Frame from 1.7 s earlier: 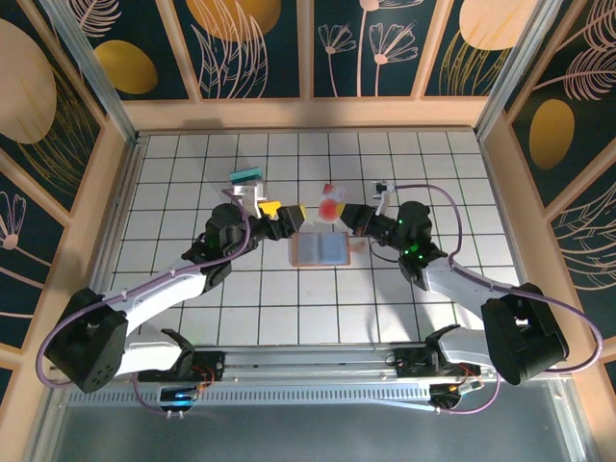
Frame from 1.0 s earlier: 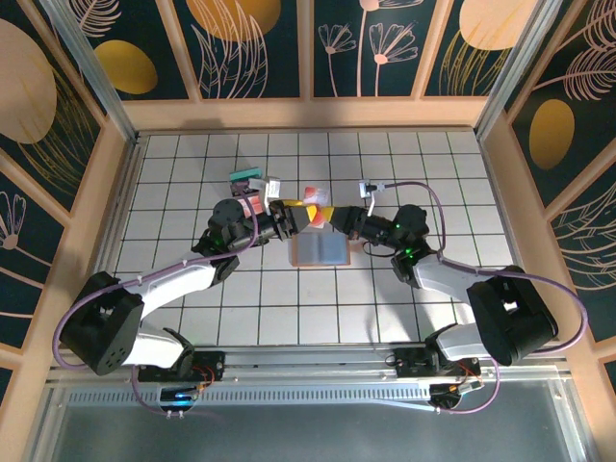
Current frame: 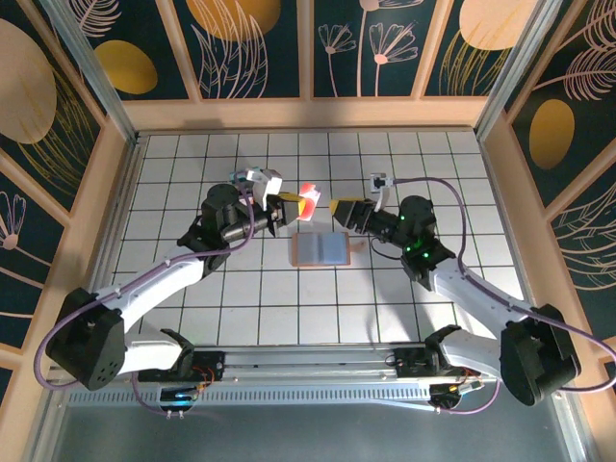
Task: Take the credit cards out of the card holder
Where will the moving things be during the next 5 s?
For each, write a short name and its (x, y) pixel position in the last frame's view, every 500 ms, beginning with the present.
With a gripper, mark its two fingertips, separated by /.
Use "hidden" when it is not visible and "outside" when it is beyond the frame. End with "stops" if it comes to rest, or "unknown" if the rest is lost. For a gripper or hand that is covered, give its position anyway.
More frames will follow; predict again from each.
red and white card: (307, 201) (285, 193) (262, 185) (254, 190) (251, 197) (252, 199) (252, 201) (252, 203) stops
robot's left gripper: (304, 198)/(304, 198) (291, 198)/(291, 198) (265, 184)/(265, 184) (254, 188)/(254, 188) (252, 194)/(252, 194) (252, 191)/(252, 191) (251, 193)/(251, 193) (252, 196)/(252, 196) (254, 197)/(254, 197) (255, 201)/(255, 201) (254, 194)/(256, 199)
robot's right gripper: (331, 203)/(339, 200) (348, 199)/(367, 198) (353, 201)/(382, 203) (355, 198)/(383, 201) stops

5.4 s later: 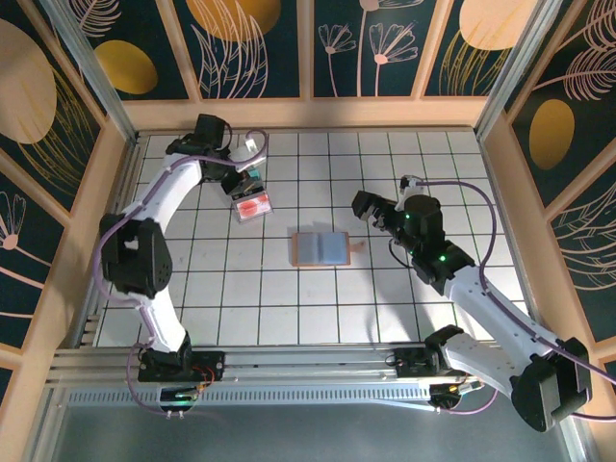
robot's left gripper: (248, 175)/(251, 181) (202, 152)/(237, 168) (162, 190)/(200, 183) (157, 209)/(192, 196) (156, 215)/(191, 205) (157, 212)/(192, 204) (173, 210)/(208, 208) (164, 212)/(199, 206) (159, 213)/(193, 204) stops
robot's right gripper: (358, 195)/(388, 200) (373, 196)/(404, 205) (388, 198)/(420, 211) (413, 207)/(445, 222) (421, 211)/(457, 221) (432, 211)/(468, 222) (430, 212)/(465, 221) (421, 212)/(456, 219) (423, 213)/(457, 218) (419, 208)/(452, 211) (408, 207)/(440, 204)

